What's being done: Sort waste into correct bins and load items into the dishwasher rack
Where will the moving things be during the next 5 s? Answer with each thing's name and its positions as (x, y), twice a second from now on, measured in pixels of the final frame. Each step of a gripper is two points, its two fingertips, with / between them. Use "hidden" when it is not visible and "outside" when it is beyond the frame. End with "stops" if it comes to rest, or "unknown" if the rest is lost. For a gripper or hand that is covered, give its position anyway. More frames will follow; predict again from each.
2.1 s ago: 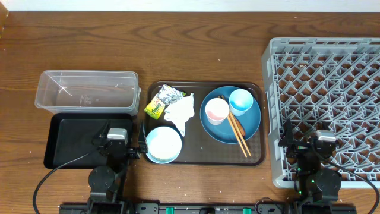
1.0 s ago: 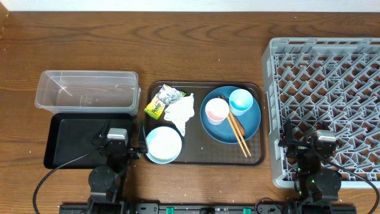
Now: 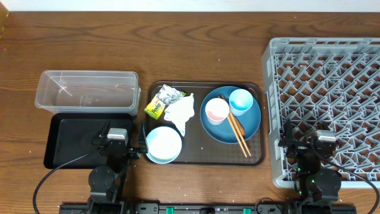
robot's left gripper: (111, 120)/(142, 123) (111, 120)/(142, 123) (126, 112)/(157, 126) (124, 94)/(158, 115) (133, 100)/(163, 101) (140, 94)/(168, 89) (136, 106)/(165, 99) (143, 113)/(175, 106) (157, 108)/(189, 104) (171, 104)/(172, 103) (167, 110)/(178, 109)

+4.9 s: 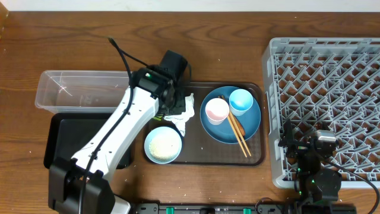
crumpled white napkin: (180, 112) (180, 112) (180, 112) (180, 112) (180, 112) (176, 114) (175, 114) hidden hidden (110, 96) (107, 96)
robot's left gripper: (167, 109)/(177, 108) (165, 114)/(181, 113) (166, 111)/(185, 110) (169, 110)/(190, 111) (170, 116)/(190, 117) (178, 118)/(178, 118) (176, 104)/(177, 104) (139, 87)/(140, 87) (111, 83)/(112, 82) (95, 97)/(111, 80) (109, 80)/(134, 68)

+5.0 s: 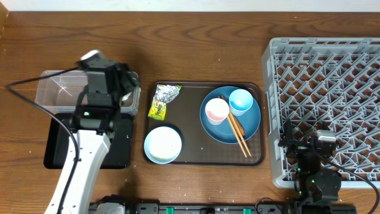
robot's left gripper: (109, 80)/(134, 68) (153, 76)/(182, 83) (161, 80)/(186, 90) (165, 85)/(184, 93) (162, 88)/(175, 93) (160, 91)/(174, 96) (154, 90)/(178, 99) (160, 93)/(171, 97) (165, 94)/(166, 94) (143, 72)/(145, 72) (96, 82)/(101, 79)

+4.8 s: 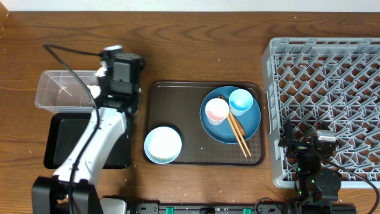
robot's left gripper: (107, 74)/(109, 73) (89, 87)/(107, 74) (112, 86)/(135, 75) (144, 140)/(169, 131) (182, 137)/(195, 143) (189, 135)/(196, 144) (182, 141)/(196, 139) (174, 139)/(192, 137) (158, 137)/(182, 133) (159, 138)/(183, 135) (168, 138)/(191, 137)

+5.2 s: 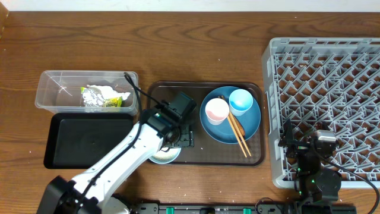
robot's left gripper: (166, 140)/(189, 139) (167, 141)/(188, 140) (166, 143)/(187, 142) (174, 143)/(193, 144) (171, 142)/(192, 142) (171, 143)/(190, 143) (173, 143)/(189, 143) (173, 145)/(185, 145) (174, 144)/(180, 144) (173, 136)/(177, 136) (175, 140)/(182, 140)

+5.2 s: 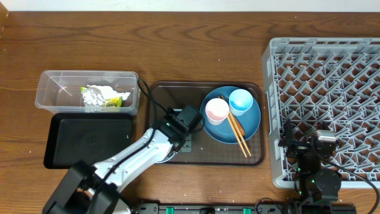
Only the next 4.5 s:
light blue bowl: (160, 144) (141, 137) (122, 131) (105, 125) (97, 121) (89, 118) (84, 117) (84, 122) (81, 125) (84, 127)
white rice: hidden hidden hidden (106, 129) (99, 135) (92, 141) (89, 145) stops
robot's left gripper: (174, 143)/(181, 143) (177, 143)/(177, 143) (154, 121)/(155, 121) (114, 113)/(115, 112) (97, 109)/(97, 109) (82, 110)/(81, 109) (84, 108)/(83, 108) (80, 114)/(80, 113) (77, 118)/(76, 118) (80, 120)/(80, 120)

